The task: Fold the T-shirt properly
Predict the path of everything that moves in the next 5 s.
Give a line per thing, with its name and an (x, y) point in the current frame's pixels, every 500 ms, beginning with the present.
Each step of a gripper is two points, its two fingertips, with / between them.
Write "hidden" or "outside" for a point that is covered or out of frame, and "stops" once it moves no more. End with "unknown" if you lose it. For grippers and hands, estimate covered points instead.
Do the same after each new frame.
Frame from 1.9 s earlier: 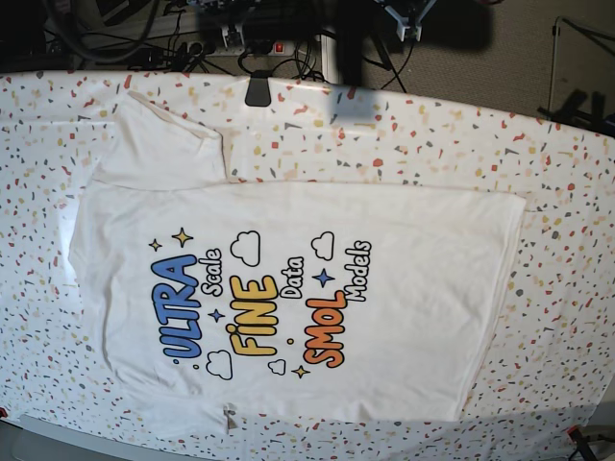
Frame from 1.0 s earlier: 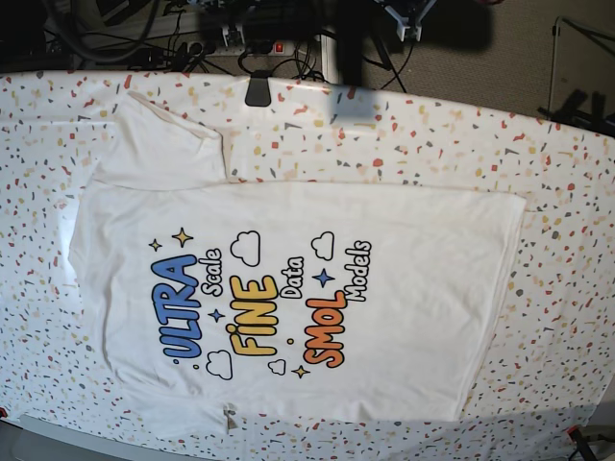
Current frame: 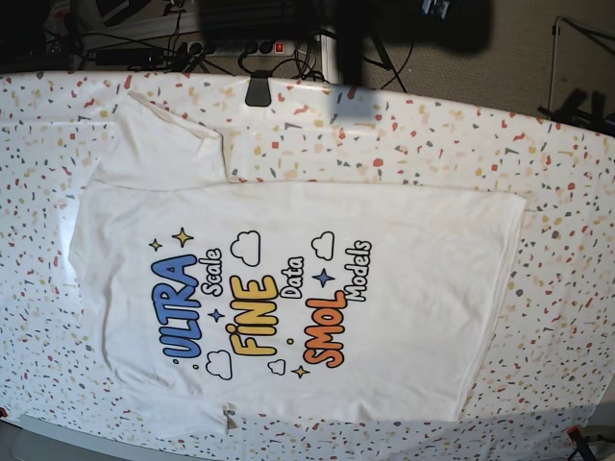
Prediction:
robot's left gripper: outside (466, 18)/(442, 4) (490, 112)/(467, 91) (494, 190)/(475, 165) (530, 216)/(515, 192) (501, 218)/(488, 193) (505, 225)/(493, 202) (492, 204)/(492, 203) (485, 198)/(485, 197) (472, 199)/(472, 198) (471, 193)/(471, 192)
robot's right gripper: outside outside (174, 42)/(157, 54) (167, 49)/(149, 62) (163, 58)/(146, 70) (161, 61)/(143, 72) (156, 62)/(139, 74) (149, 67)/(132, 79) (146, 98)/(120, 124) (107, 102)/(91, 129) (120, 102)/(108, 130)

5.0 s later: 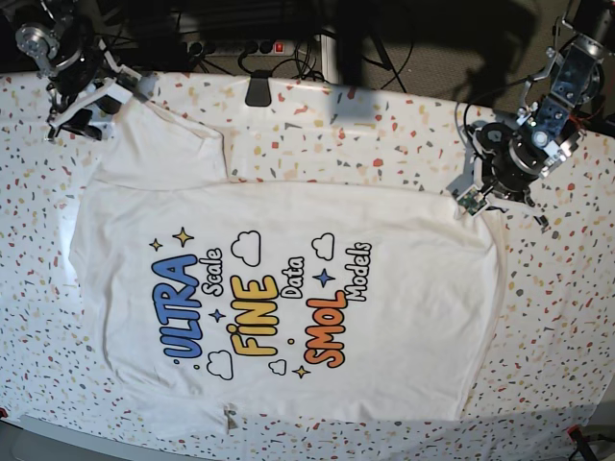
white printed T-shirt: (279, 286) (279, 286) (279, 286) (277, 270) (277, 220) (282, 201) (277, 226) (276, 240) stops
robot's left gripper: (471, 193)/(471, 192) (471, 193)/(471, 192) (471, 191)/(471, 190) (491, 186)/(491, 185) (518, 138)/(517, 137) (526, 108)/(526, 107) (508, 166)/(507, 165) (516, 201)/(515, 200) (502, 212)/(501, 212) (495, 227)/(494, 227) (521, 232)/(497, 223)
robot's right gripper: (120, 102)/(108, 130) (150, 110)/(143, 138) (153, 125)/(152, 127) (122, 119)/(121, 121) (99, 70)/(97, 72) (95, 53)/(94, 54) (96, 135)/(94, 136) (99, 179)/(97, 180) (109, 189)/(107, 190) (108, 192)/(106, 193) (91, 203)/(71, 208)

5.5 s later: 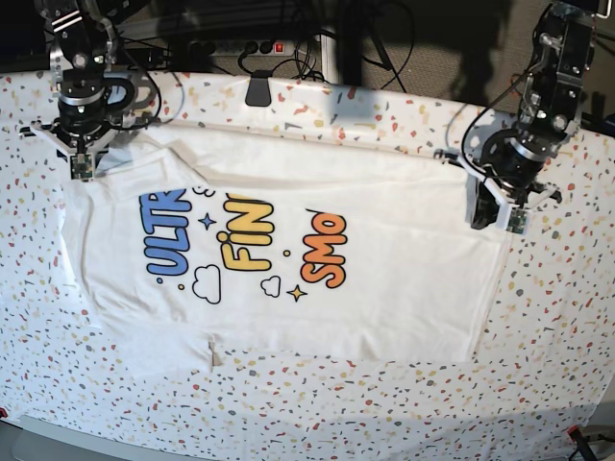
white printed T-shirt: (276, 244) (276, 244) (283, 223) (281, 202) stops
robot's left gripper: (477, 226)/(476, 225) (470, 191)/(470, 191) (474, 145)/(473, 145) (470, 107)/(470, 107) (527, 169)/(527, 169) (535, 276)/(521, 275) (496, 307)/(484, 308) (468, 309)/(456, 309) (461, 307)/(460, 307) stops
robot's right gripper: (98, 188)/(97, 188) (115, 168)/(114, 168) (129, 124)/(128, 124) (113, 103)/(112, 104) (87, 149)/(86, 149) (86, 217)/(60, 218) (95, 234)/(67, 235) (95, 233)/(67, 233) (94, 272)/(67, 271) (102, 309)/(82, 306) (111, 296)/(90, 296)

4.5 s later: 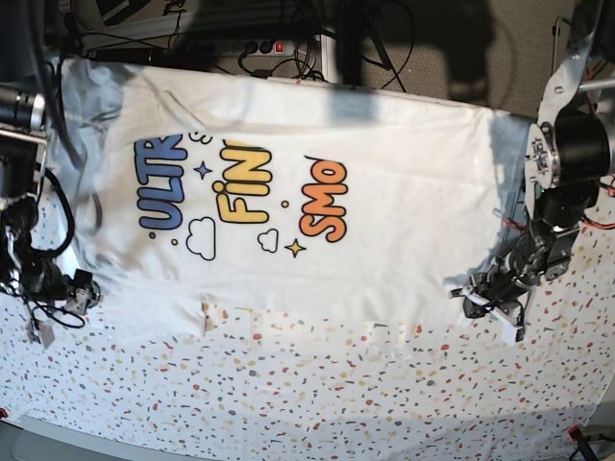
white printed T-shirt: (281, 198) (281, 198) (281, 198) (281, 198) (275, 197) (281, 208) (289, 209) (305, 192) (312, 169) (306, 158) (304, 153)
robot's left gripper: (459, 303)/(458, 303) (460, 302)/(459, 302) (460, 302)/(459, 302) (462, 307)/(461, 307) (454, 321)/(453, 321) (466, 338)/(465, 338) (480, 319)/(478, 319) (517, 297)/(515, 297) (536, 256)/(535, 256) (528, 221)/(527, 221) (531, 211)/(530, 211)
robot's right gripper: (102, 309)/(82, 306) (111, 296)/(90, 296) (109, 277)/(98, 277) (109, 287)/(107, 287) (101, 291)/(100, 291) (115, 298)/(113, 299) (122, 317)/(120, 318) (99, 284)/(97, 284) (100, 223)/(97, 224) (108, 177)/(105, 178) (109, 162)/(107, 163)

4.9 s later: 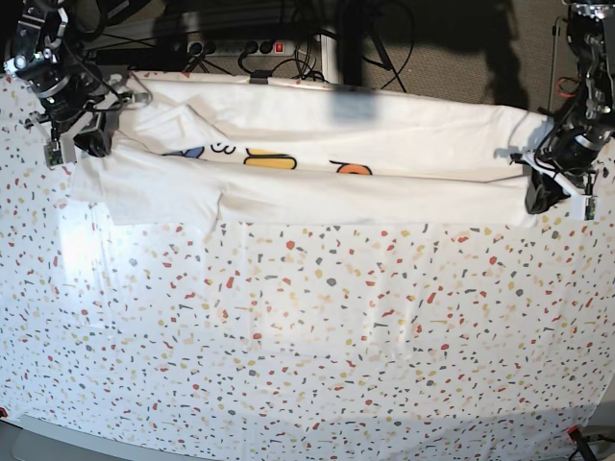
white printed T-shirt: (305, 155) (304, 145) (302, 144) (302, 144) (302, 144) (332, 169) (310, 166) (289, 163) stops
robot's left gripper: (530, 211)/(528, 211) (548, 211)/(546, 211) (559, 198)/(536, 194) (540, 176)/(520, 176) (512, 167)/(510, 166) (552, 235)/(549, 235) (492, 230)/(489, 230) (367, 203)/(363, 201) (333, 210)/(310, 196) (434, 257)/(410, 245) (484, 252)/(462, 245)
robot's right gripper: (111, 163)/(109, 164) (92, 165)/(90, 166) (99, 163)/(76, 166) (97, 174)/(74, 177) (96, 185)/(73, 187) (93, 200)/(70, 201) (95, 212)/(71, 213) (95, 211)/(72, 212) (95, 211)/(72, 212) (104, 186)/(83, 188) (120, 159)/(103, 161)

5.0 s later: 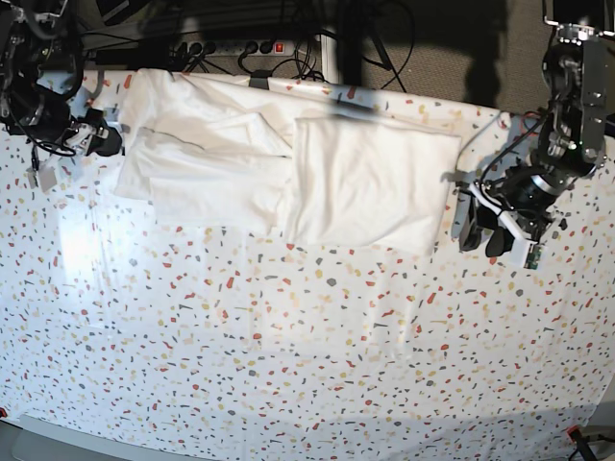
white printed T-shirt: (284, 162) (286, 162) (288, 162) (272, 172) (267, 181) (300, 185) (320, 186) stops
robot's left gripper: (484, 252)/(462, 245) (480, 226)/(461, 222) (480, 226)/(461, 222) (475, 214)/(456, 208) (419, 199)/(402, 192) (395, 193)/(378, 186) (395, 193)/(378, 186) (434, 199)/(418, 192) (474, 222)/(463, 217) (394, 161)/(382, 153) (360, 145)/(347, 133)
robot's right gripper: (120, 159)/(103, 161) (153, 161)/(138, 161) (159, 169)/(157, 169) (106, 183)/(104, 183) (171, 220)/(169, 221) (313, 227)/(311, 229) (391, 223)/(379, 233) (419, 241)/(396, 261) (328, 267)/(327, 268) (278, 256)/(277, 257) (279, 252)/(278, 252)

